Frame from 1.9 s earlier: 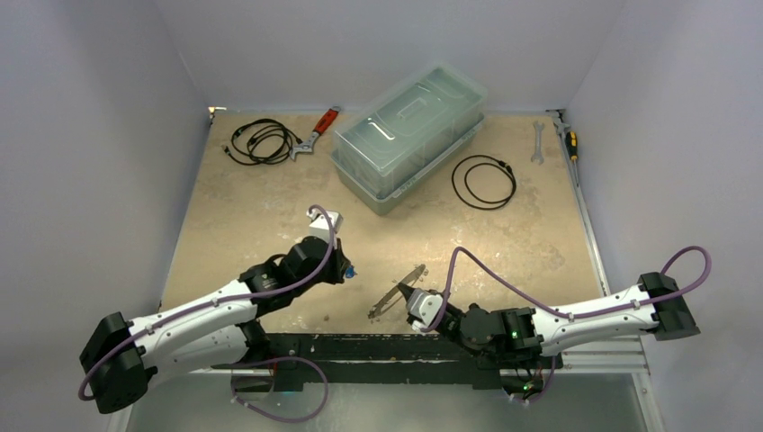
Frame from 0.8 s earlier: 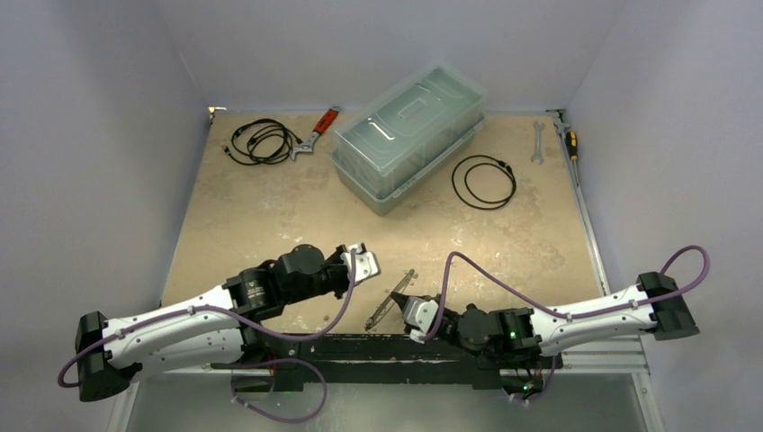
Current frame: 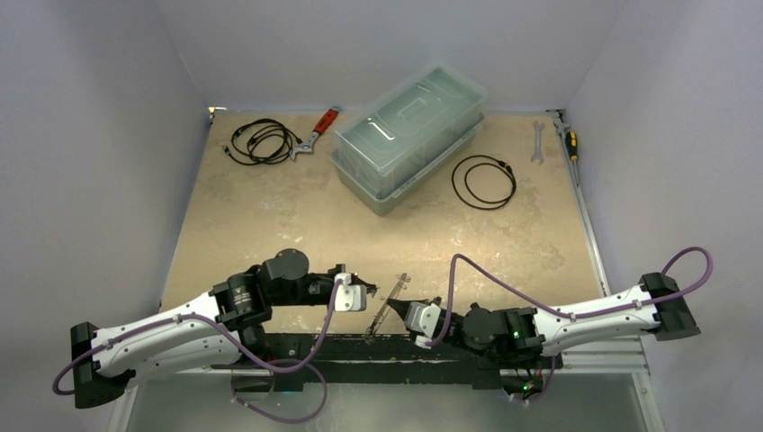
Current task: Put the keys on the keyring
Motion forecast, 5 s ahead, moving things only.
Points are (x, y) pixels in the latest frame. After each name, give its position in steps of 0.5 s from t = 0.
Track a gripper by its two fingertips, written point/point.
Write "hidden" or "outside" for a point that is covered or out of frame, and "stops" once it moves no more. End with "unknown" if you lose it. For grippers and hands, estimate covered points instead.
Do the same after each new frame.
robot's left gripper: (377, 287)/(377, 289) (378, 293)/(378, 295) (378, 294)/(378, 296) (375, 287)/(375, 289) (373, 269)/(373, 270) (373, 275)/(373, 277) (375, 282)/(375, 284) (377, 291)/(377, 293) (376, 294)/(375, 296) stops

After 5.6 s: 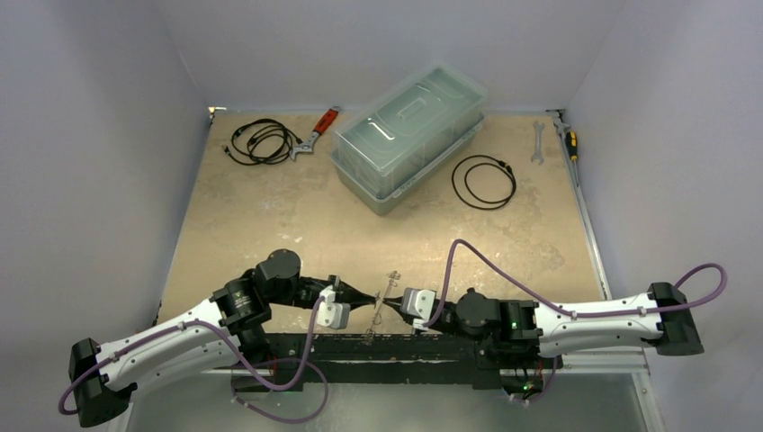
blue-headed key: (377, 302) (376, 302) (376, 302) (379, 303) (380, 301) (385, 296) (389, 296) stops
large metal keyring with small rings: (380, 307) (382, 308) (382, 309) (382, 308) (385, 305) (390, 301) (392, 300) stops
robot's left gripper: (376, 299)/(375, 301) (376, 300)/(375, 302) (375, 298)/(375, 300) (375, 295)/(374, 301) (373, 288)/(373, 294) (377, 275)/(378, 283) (366, 244)/(377, 283) (370, 233)/(381, 270) (383, 273)/(382, 294) (391, 284)/(389, 297) (393, 284)/(391, 297)
robot's right gripper: (383, 300)/(383, 300) (383, 301)/(383, 301) (383, 301)/(383, 301) (383, 301)/(383, 301) (386, 297)/(386, 297) (391, 293)/(391, 293) (394, 292)/(394, 292) (397, 291)/(397, 291) (398, 293)/(398, 293) stops

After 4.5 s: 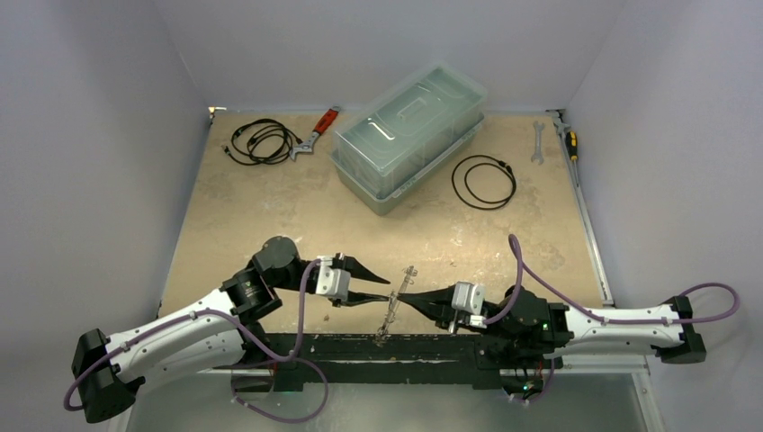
blue-headed key: (392, 300) (392, 300) (391, 301) (390, 300) (386, 291) (380, 284) (377, 290) (378, 300) (378, 300) (379, 298) (386, 294)
large metal keyring with small rings: (395, 304) (395, 305) (395, 306) (395, 304) (391, 295) (384, 288) (382, 296) (383, 304) (383, 302) (384, 304) (392, 299)
robot's left gripper: (391, 284)/(389, 297) (393, 284)/(391, 297) (395, 291)/(394, 297) (395, 295)/(395, 297) (391, 287)/(391, 289) (382, 277)/(382, 279) (380, 287)/(380, 289) (382, 295)/(382, 297) stops
robot's right gripper: (397, 296)/(397, 296) (396, 298)/(396, 298) (396, 298)/(396, 298) (396, 298)/(396, 298) (395, 303)/(400, 285) (386, 299)/(392, 282) (384, 295)/(389, 283) (383, 294)/(386, 287) (382, 293)/(383, 290) (382, 292)/(382, 292) (391, 285)/(391, 285)

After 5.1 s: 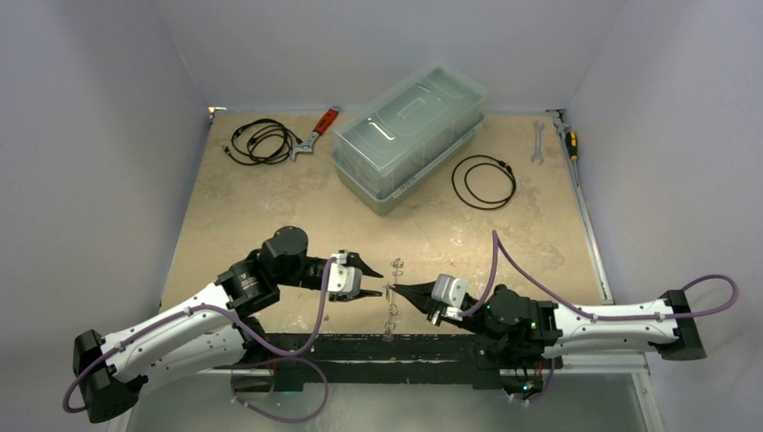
robot's left gripper: (384, 278)/(382, 293) (386, 282)/(385, 290) (386, 288)/(386, 290) (386, 290)/(386, 291) (387, 289)/(387, 291) (388, 291)/(388, 293) (387, 278)/(384, 300) (393, 286)/(390, 299) stops
robot's right gripper: (392, 286)/(392, 286) (391, 288)/(391, 288) (391, 289)/(391, 289) (389, 290)/(389, 290) (393, 288)/(393, 288) (396, 290)/(396, 290) (394, 294)/(394, 294) (395, 293)/(395, 293) (395, 293)/(395, 293) (395, 293)/(395, 293) (390, 303)/(394, 289)

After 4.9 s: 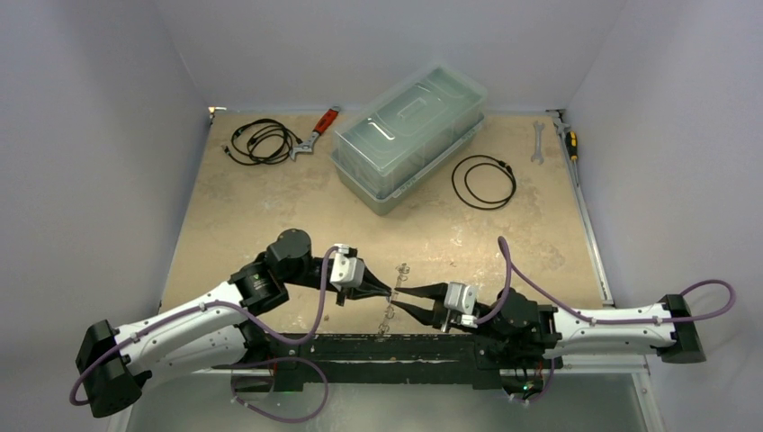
robot's left gripper: (392, 290)/(391, 292) (383, 285)/(383, 287) (378, 287)/(378, 289) (379, 293)/(379, 294) (379, 296)/(379, 298) (380, 297)/(379, 299) (380, 298)/(380, 300) (381, 288)/(378, 305) (381, 283)/(378, 298) (382, 286)/(381, 293) (383, 291)/(383, 292)

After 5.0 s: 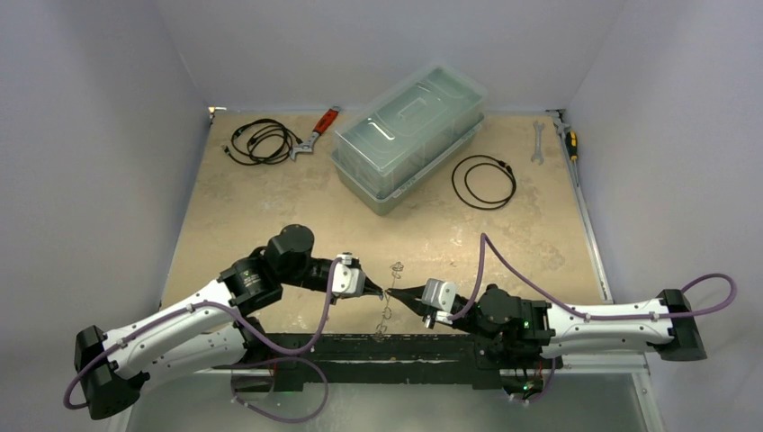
robot's left gripper: (383, 291)/(383, 292) (384, 293)/(384, 295) (385, 293)/(385, 295) (386, 293)/(385, 295) (385, 282)/(381, 301) (380, 275)/(378, 296) (384, 277)/(381, 296) (385, 278)/(381, 298) (386, 285)/(385, 290) stops

